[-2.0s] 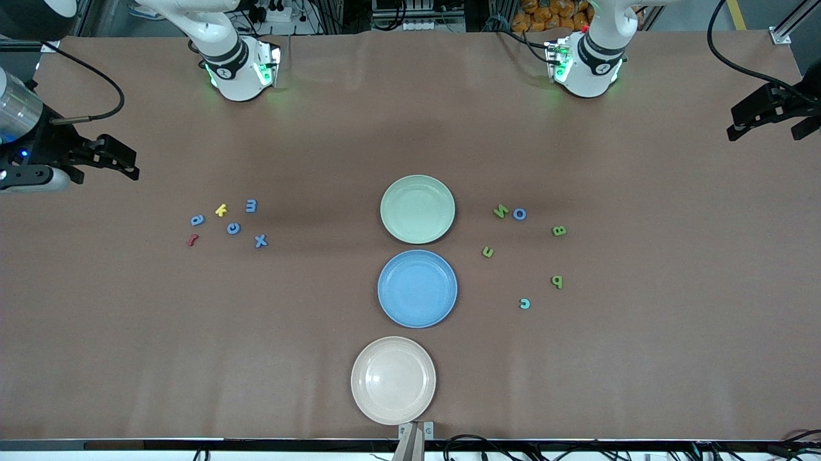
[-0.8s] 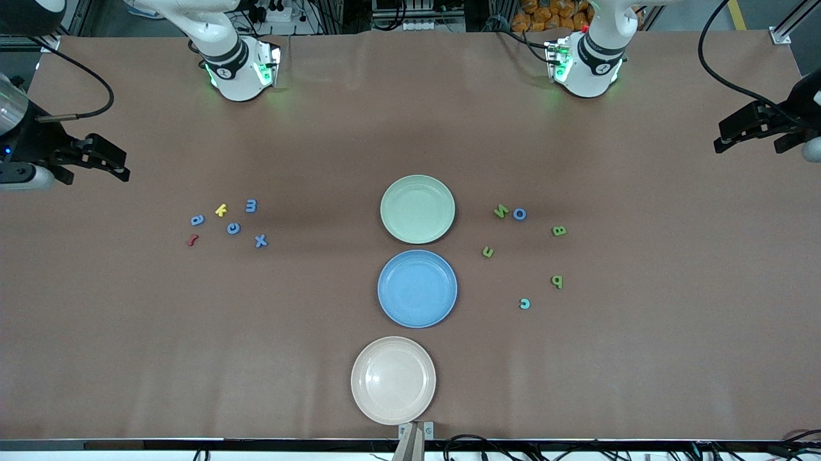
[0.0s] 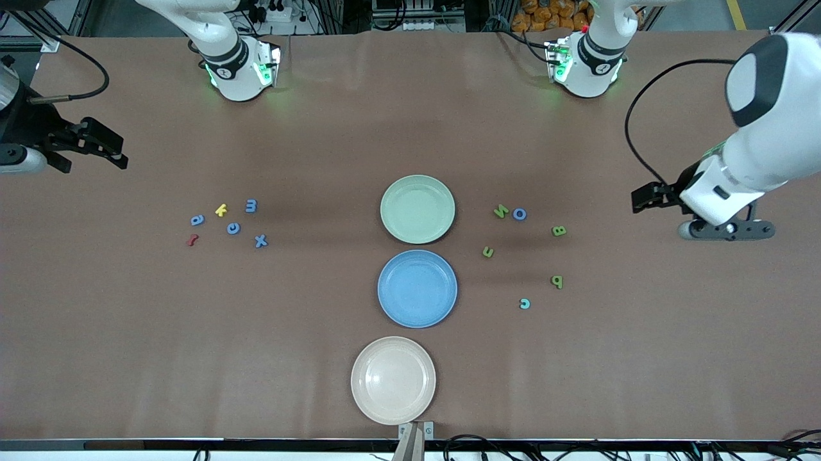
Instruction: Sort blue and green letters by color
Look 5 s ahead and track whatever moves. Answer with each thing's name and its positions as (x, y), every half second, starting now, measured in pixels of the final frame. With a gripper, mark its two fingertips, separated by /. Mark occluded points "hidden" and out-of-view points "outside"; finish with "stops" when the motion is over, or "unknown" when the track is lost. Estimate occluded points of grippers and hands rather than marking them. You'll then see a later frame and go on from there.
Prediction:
robot's left gripper: (637, 209)/(683, 209) (605, 242)/(646, 243) (573, 266)/(610, 265) (557, 273)/(592, 271) (555, 279)/(591, 275) (553, 285)/(588, 281) (549, 284)/(584, 280) (547, 286)/(580, 282) stops
robot's right gripper: (73, 168)/(125, 165) (86, 171)/(136, 167) (126, 193)/(170, 190) (209, 220)/(242, 213) (242, 235)/(266, 231) (249, 239)/(272, 235) (253, 244)/(276, 240) (246, 247)/(269, 242) (252, 247)/(267, 244) (255, 247)/(266, 245) (251, 257)/(262, 257)

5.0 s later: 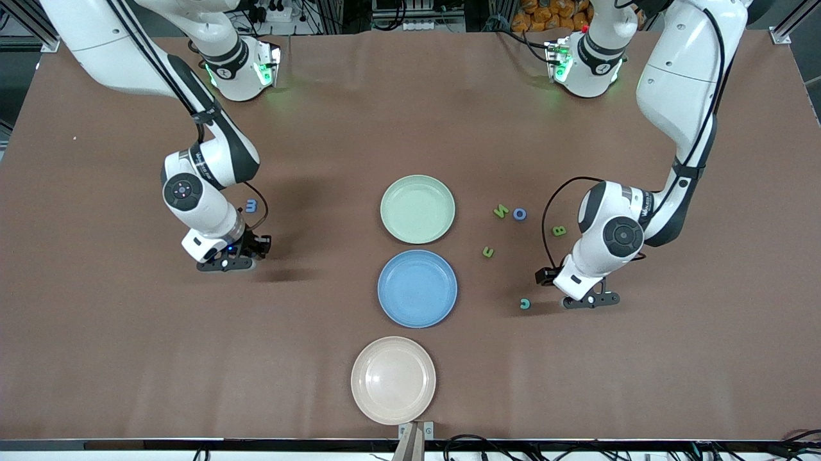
robot's left gripper: (544, 284)/(576, 280) (552, 283)/(563, 281) (553, 285)/(563, 284) (549, 274)/(560, 273) (503, 245)/(513, 243) (458, 221)/(468, 219) (437, 212)/(450, 208) (445, 225)/(476, 214) (465, 245)/(496, 232) (483, 258)/(508, 238) (480, 276)/(498, 250)
robot's right gripper: (251, 256)/(262, 255) (291, 277)/(302, 279) (357, 295)/(366, 300) (406, 289)/(416, 294) (374, 282)/(401, 294) (263, 230)/(301, 235) (208, 221)/(245, 222) (185, 230)/(218, 231) (205, 236)/(233, 236) (213, 229)/(238, 229) (216, 228)/(238, 228)

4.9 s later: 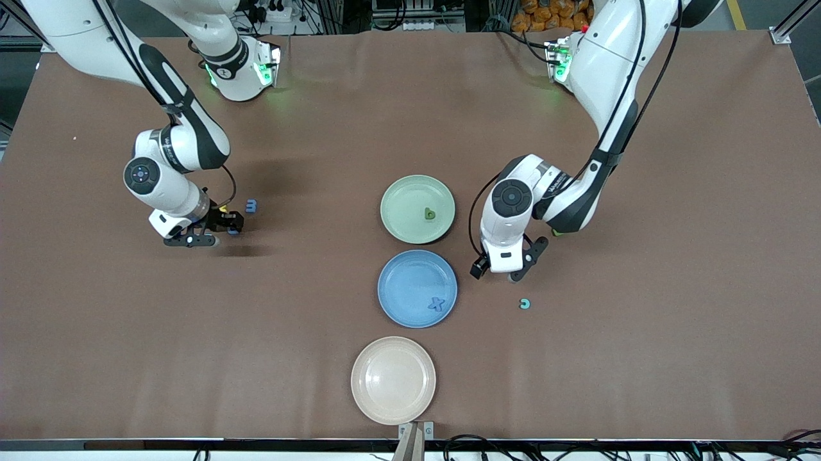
blue letter G: (233, 229) hidden hidden hidden hidden hidden hidden hidden (395, 287) stops
robot's left gripper: (481, 273)/(501, 248) (478, 278)/(494, 251) (481, 270)/(497, 244) (477, 268)/(493, 241) (476, 267)/(493, 241) (476, 268)/(493, 241) (477, 268)/(493, 242) (481, 262)/(487, 253) (481, 263)/(486, 255) (473, 264)/(478, 256) (446, 248)/(452, 240)
robot's right gripper: (215, 228)/(238, 228) (220, 229)/(234, 229) (222, 229)/(233, 229) (226, 233)/(238, 234) (239, 245)/(252, 246) (303, 248)/(316, 251) (376, 257)/(387, 262) (395, 272)/(406, 278) (382, 277)/(405, 291) (343, 270)/(373, 287) (269, 222)/(304, 228)

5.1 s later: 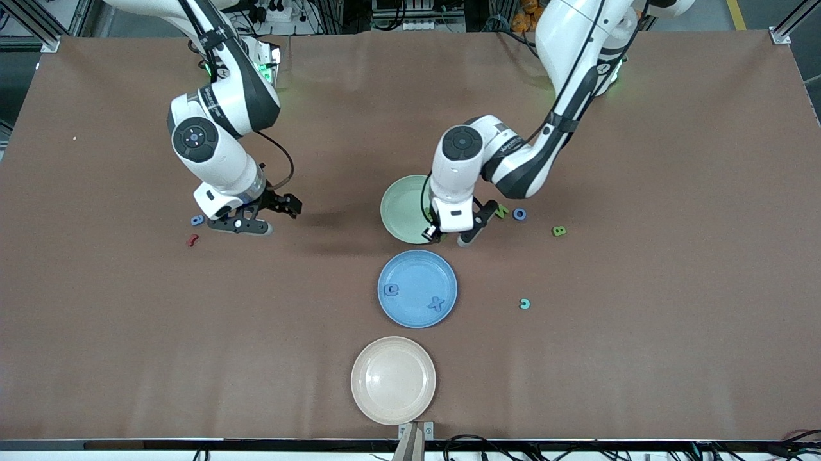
robot's left gripper: (437, 241)/(443, 234) (427, 232)/(433, 225) (423, 230)/(429, 223) (415, 233)/(436, 214) (434, 236)/(458, 216) (454, 229)/(477, 209) (487, 231)/(507, 209) (493, 237)/(507, 211) (491, 229)/(506, 204) (492, 226)/(503, 208) (494, 222)/(500, 213)
robot's right gripper: (259, 212)/(294, 216) (232, 206)/(265, 206) (233, 213)/(258, 212) (237, 212)/(259, 211) (236, 210)/(256, 210) (243, 210)/(252, 210) (240, 220)/(249, 220) (251, 242)/(260, 243) (308, 264)/(317, 268) (365, 269)/(373, 274) (391, 275)/(399, 280)

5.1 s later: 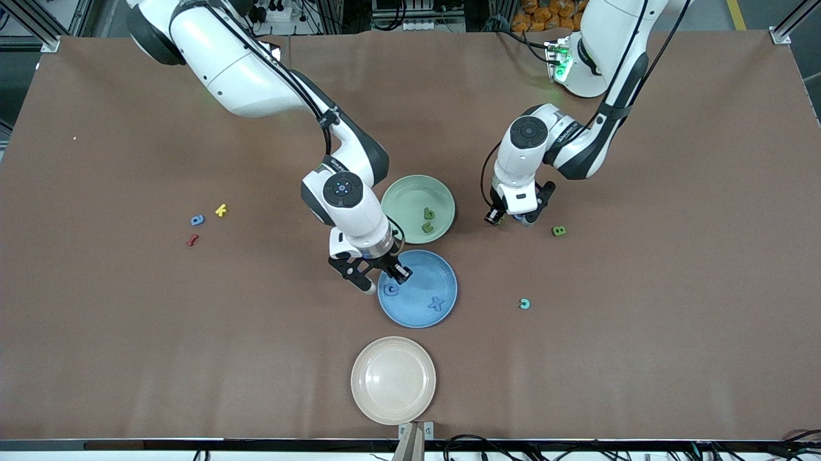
robot's left gripper: (493, 224)/(499, 215) (466, 222)/(473, 214) (429, 203)/(438, 196) (417, 201)/(438, 188) (439, 220)/(463, 201) (479, 236)/(504, 215) (513, 239)/(539, 222) (540, 239)/(570, 227) stops
robot's right gripper: (393, 276)/(401, 281) (379, 278)/(400, 294) (336, 271)/(364, 289) (264, 223)/(298, 238) (197, 208)/(235, 213) (169, 208)/(205, 206) (166, 213)/(199, 209) (171, 221)/(200, 217) (177, 224)/(203, 221) (183, 224)/(203, 222) (190, 224)/(202, 223)

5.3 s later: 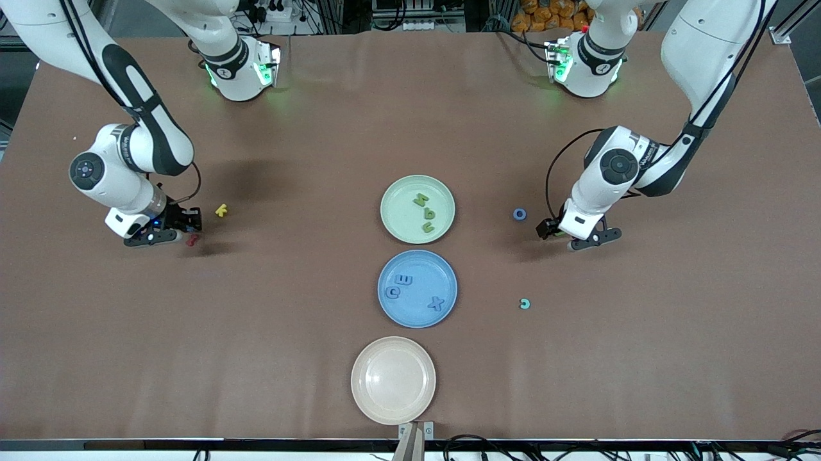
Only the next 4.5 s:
green capital letter B: hidden hidden (559, 230) hidden hidden hidden hidden hidden hidden (437, 207)
robot's left gripper: (545, 238)/(574, 229) (544, 234)/(573, 226) (547, 234)/(571, 228) (557, 236)/(569, 233) (552, 239)/(564, 237) (513, 234)/(525, 230) (456, 210)/(468, 206) (432, 199)/(448, 192) (458, 231)/(485, 213) (510, 259)/(538, 240)
robot's right gripper: (186, 229)/(198, 227) (199, 243)/(212, 243) (262, 253)/(274, 256) (341, 267)/(351, 273) (387, 277)/(396, 285) (396, 277)/(408, 289) (389, 271)/(411, 293) (389, 271)/(411, 293) (389, 270)/(411, 292) (373, 278)/(395, 302)

